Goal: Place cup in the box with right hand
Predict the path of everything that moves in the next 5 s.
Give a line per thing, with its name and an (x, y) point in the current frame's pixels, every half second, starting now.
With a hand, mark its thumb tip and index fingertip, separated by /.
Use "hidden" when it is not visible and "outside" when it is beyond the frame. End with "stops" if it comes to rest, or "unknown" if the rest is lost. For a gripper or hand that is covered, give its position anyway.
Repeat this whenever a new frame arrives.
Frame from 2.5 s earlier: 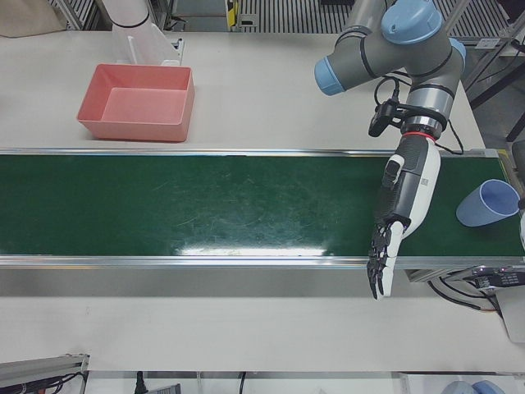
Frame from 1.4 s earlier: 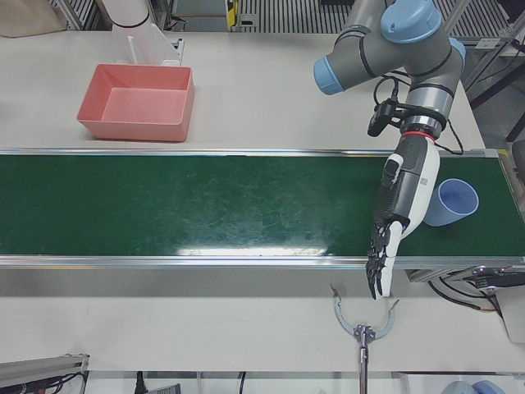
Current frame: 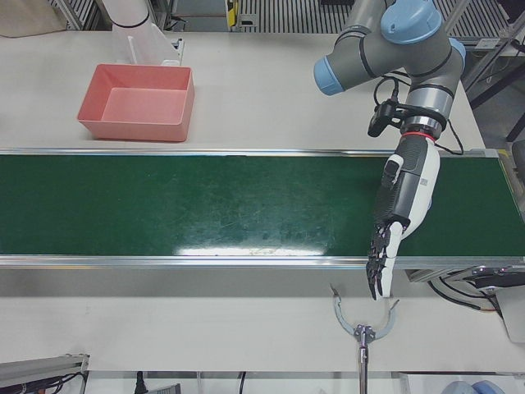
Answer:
blue plastic cup: (408, 203) (389, 202) (371, 202) (355, 201) (339, 201) (321, 201) (303, 200) (285, 200) (266, 200) (247, 200) (230, 200)

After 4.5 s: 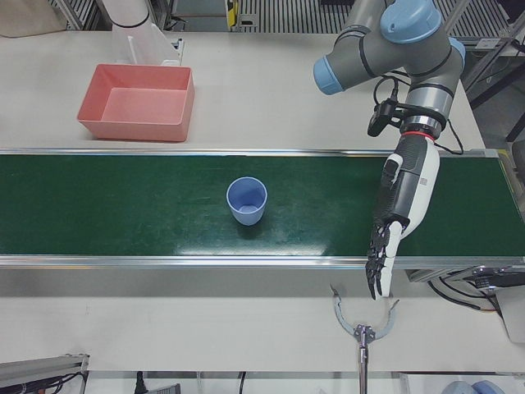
blue plastic cup: (247, 200) (230, 200) (212, 200) (195, 200) (178, 199) (161, 199) (143, 199) (126, 199) (109, 199) (91, 199) (74, 199)

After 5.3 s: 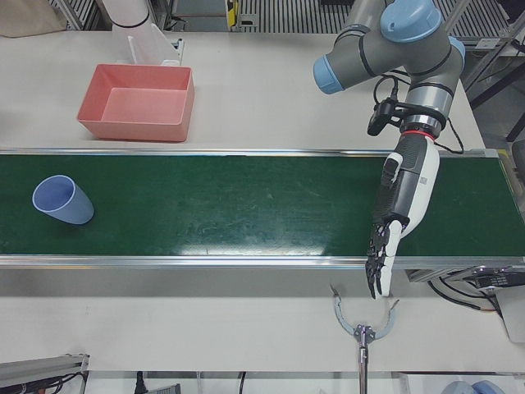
blue plastic cup: (63, 199) (47, 199) (31, 199) (15, 199) (9, 199) (4, 200) (0, 200) hidden hidden hidden hidden

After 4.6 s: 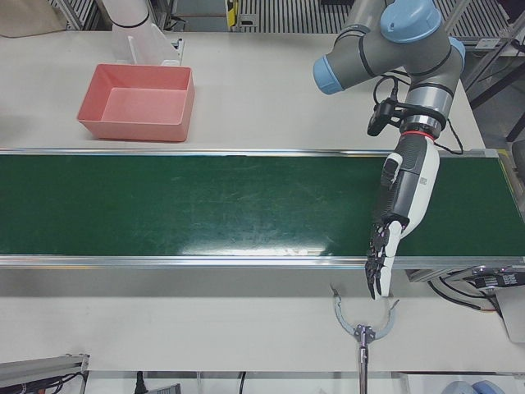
blue plastic cup: hidden hidden hidden hidden hidden hidden hidden (77, 65) (107, 92) (127, 107) (137, 106)
left robot hand: outside outside outside outside outside outside outside (80, 36)/(87, 76) (78, 28)/(94, 76) (78, 24)/(98, 76) outside

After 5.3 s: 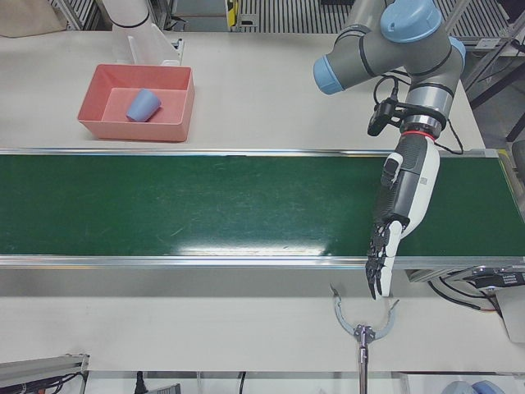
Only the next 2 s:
blue plastic cup: (144, 106) (155, 112) (164, 118) stops

